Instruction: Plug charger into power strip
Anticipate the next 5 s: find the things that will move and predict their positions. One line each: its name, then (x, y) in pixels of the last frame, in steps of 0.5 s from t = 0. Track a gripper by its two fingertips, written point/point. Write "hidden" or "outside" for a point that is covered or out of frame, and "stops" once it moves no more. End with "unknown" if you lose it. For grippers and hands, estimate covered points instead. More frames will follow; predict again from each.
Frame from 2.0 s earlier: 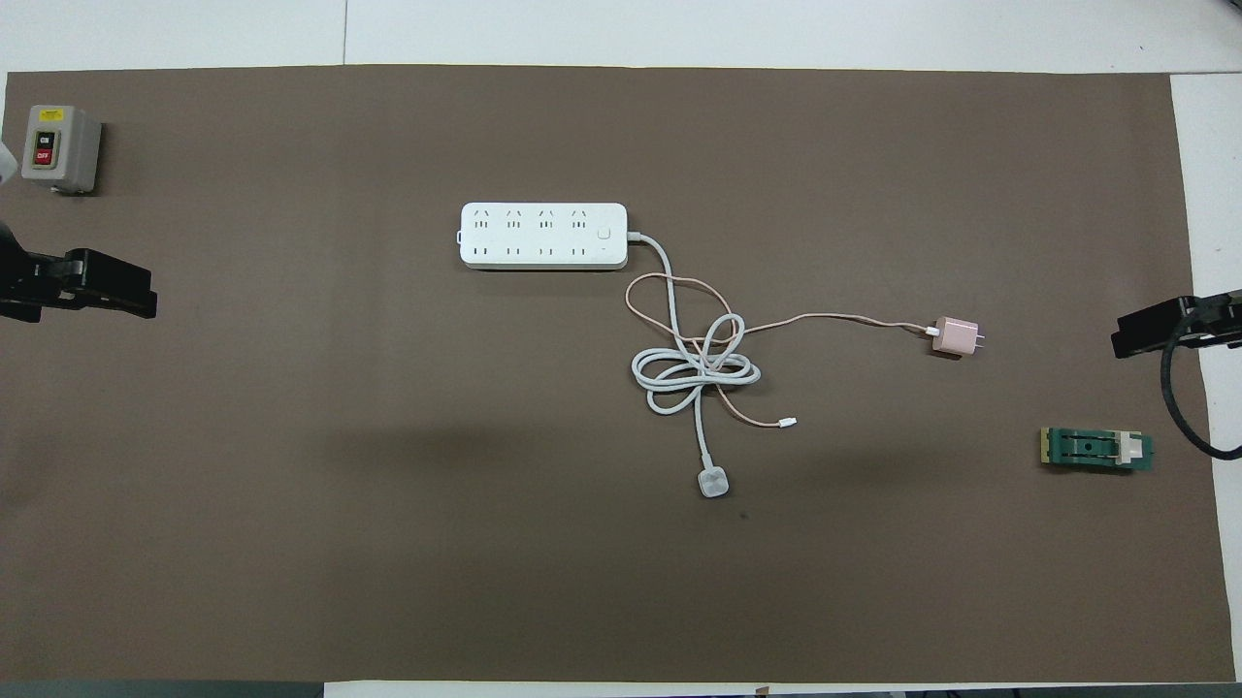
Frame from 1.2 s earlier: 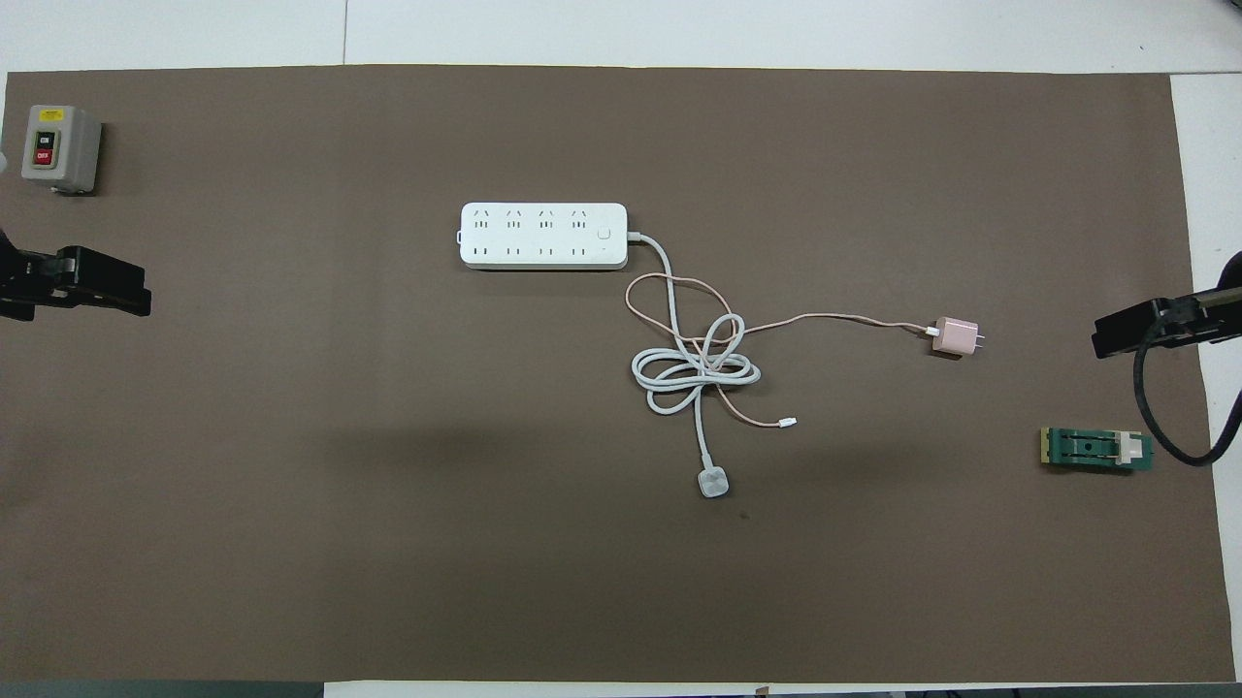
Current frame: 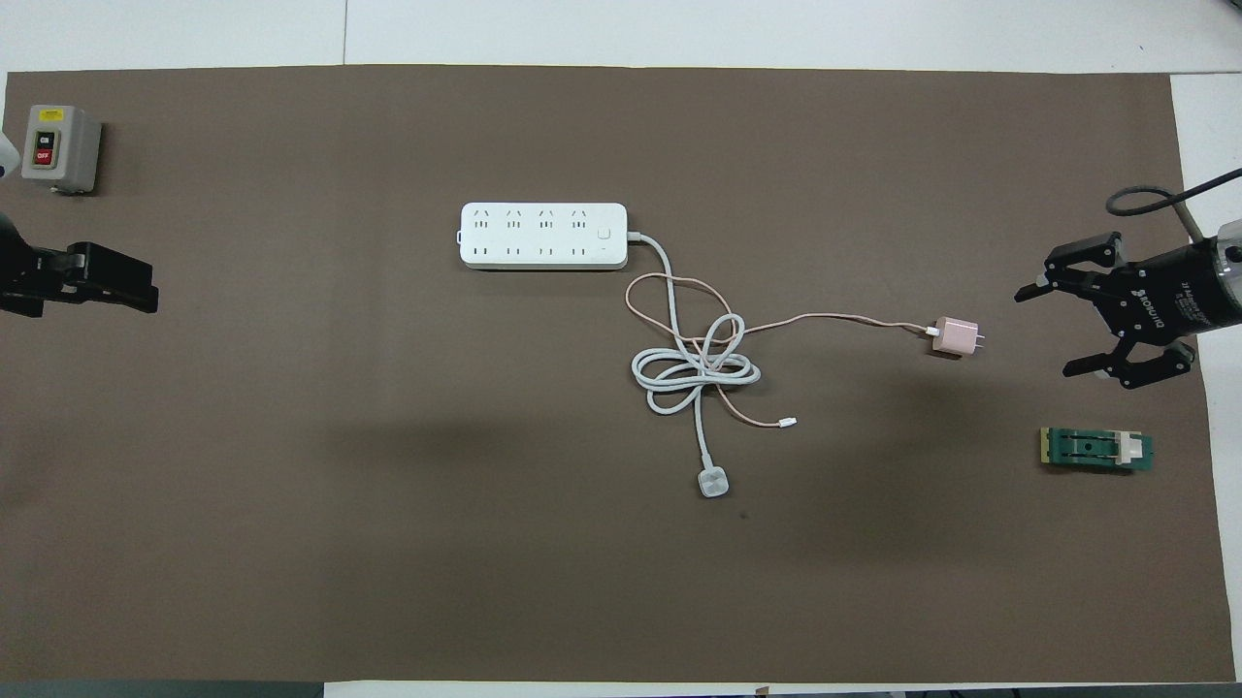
pink charger with cable: (955, 335) (955, 335) (955, 335) (955, 335) (955, 335) (955, 332) (952, 322) (927, 299) (850, 263) (734, 245) (622, 248)
robot's left gripper: (146, 300)/(38, 305) (154, 291)/(49, 297) (180, 289)/(80, 297) (261, 304)/(170, 306) (310, 313)/(233, 328) (348, 272)/(321, 306) (377, 268)/(375, 297) (385, 264)/(393, 289) (408, 261)/(425, 284) (440, 261)/(460, 284) (467, 263)/(485, 285)
robot's right gripper: (1064, 365)/(1019, 296) (1006, 356)/(986, 282) (972, 367)/(956, 299) (961, 361)/(948, 294) (960, 356)/(949, 290) (950, 354)/(942, 301) (948, 344)/(943, 310) (924, 317)/(918, 282) (857, 279)/(847, 240) (741, 259)/(731, 218) (614, 270)/(608, 229)

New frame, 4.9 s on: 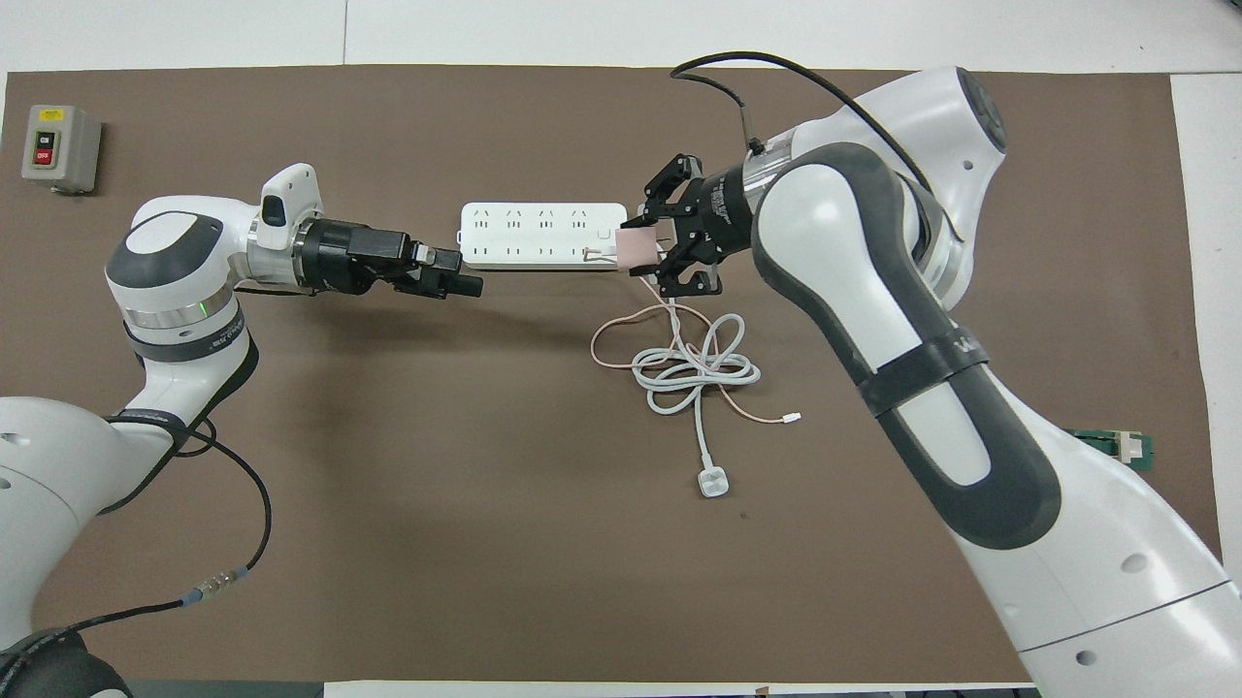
pink charger with cable: (637, 246) (569, 254) (530, 258) (514, 260) (505, 262) stops
robot's left gripper: (458, 261)/(477, 284) (470, 274)/(486, 293) (462, 301)/(480, 315) (461, 277)/(480, 292) (482, 273)/(498, 288) (492, 265)/(507, 281) (488, 250)/(503, 264) (488, 238)/(503, 253) (491, 242)/(504, 255) stops
robot's right gripper: (635, 271)/(628, 230) (567, 278)/(562, 238) (530, 283)/(527, 243) (513, 277)/(512, 236) (501, 286)/(499, 246) stops

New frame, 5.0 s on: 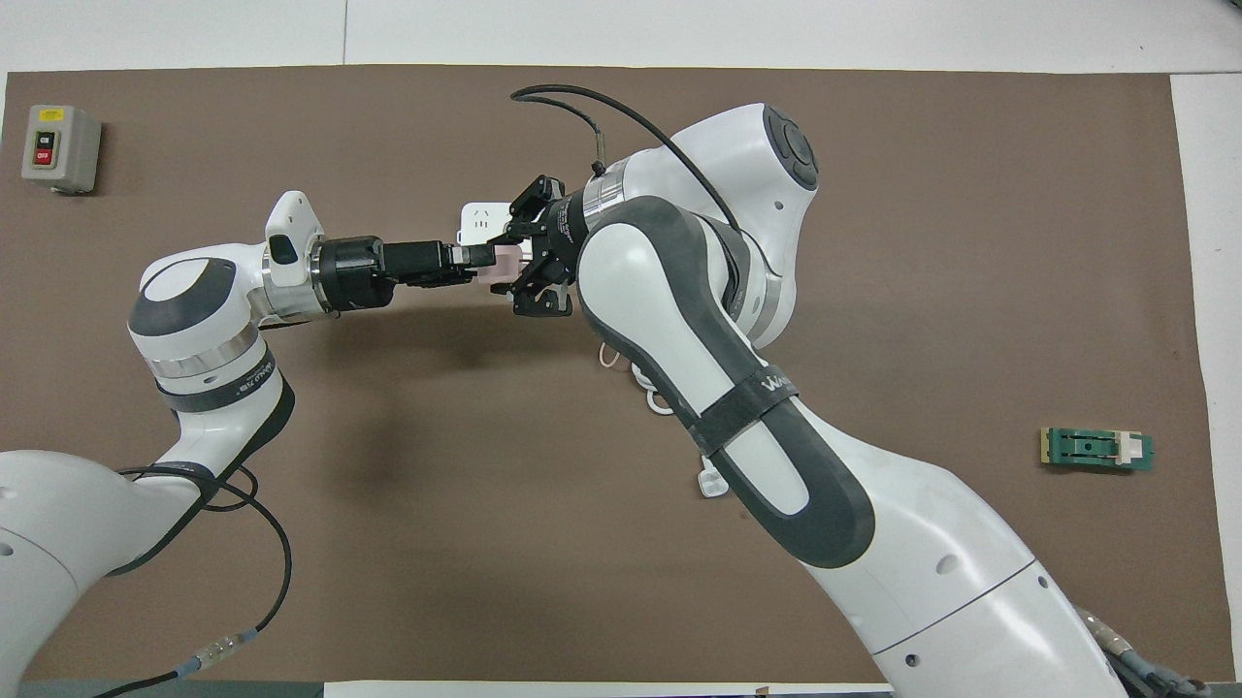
pink charger with cable: (499, 264) (498, 265) (486, 271) (451, 282) (377, 288) (308, 305) (308, 322) (244, 319) (233, 331) (247, 322) (335, 269)
robot's left gripper: (491, 251)/(501, 259) (496, 255)/(501, 258) (497, 263)/(501, 265) (455, 275)/(456, 276) (373, 276)/(365, 277) (313, 299)/(291, 305) (328, 309)/(301, 313) (260, 303)/(229, 307) (252, 318)/(221, 327) (234, 310)/(205, 328) (330, 253)/(317, 281)
robot's right gripper: (496, 288)/(495, 248) (495, 288)/(493, 247) (485, 311)/(480, 232) (525, 278)/(526, 200) (656, 199)/(663, 118) (788, 212)/(761, 125) (939, 211)/(862, 171) (1110, 186)/(1016, 196) (1206, 296)/(1101, 310) (1223, 318)/(1117, 331) (1236, 315)/(1127, 329)

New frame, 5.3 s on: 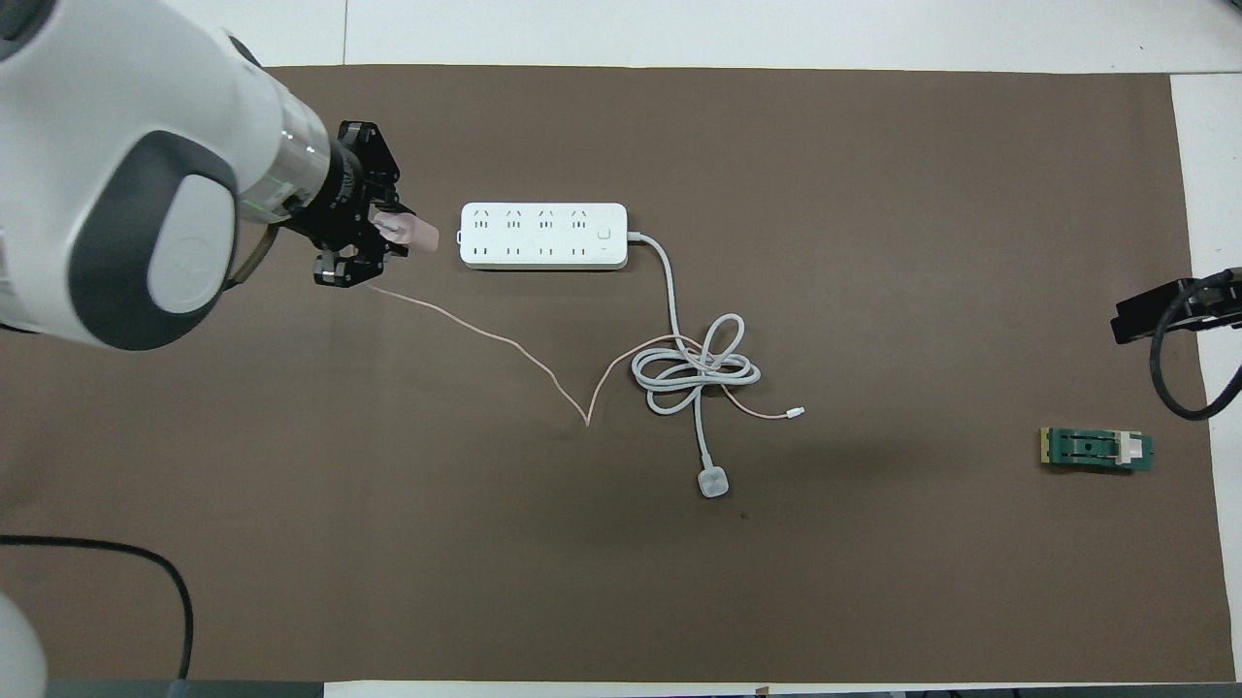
pink charger with cable: (406, 231) (434, 217) (445, 221) (463, 227) (479, 232) (483, 234) (477, 233) (475, 237) stops
robot's left gripper: (403, 218)/(398, 246) (419, 199)/(419, 223) (442, 216)/(442, 239) (451, 214)/(451, 236) (473, 221)/(472, 243) (478, 216)/(475, 239) (469, 218)/(465, 240) (461, 221)/(459, 243) (467, 226)/(465, 248) stops

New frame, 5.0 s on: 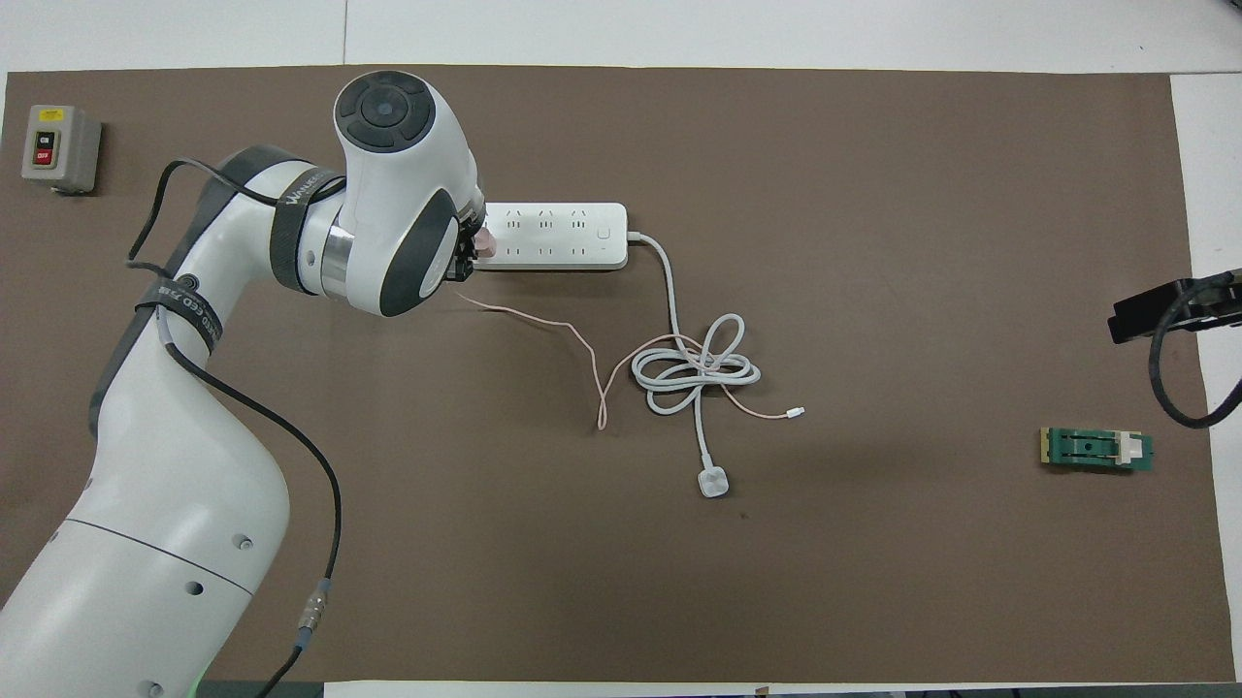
robot's left gripper: (472, 230)/(470, 252) (470, 235)/(469, 256) (471, 235)/(469, 256) (472, 236)/(470, 257) (430, 191)/(422, 257) (304, 159)/(246, 235) (91, 223)/outside (37, 341)/outside (87, 315)/outside (113, 315)/(12, 334) (120, 318)/(14, 331)

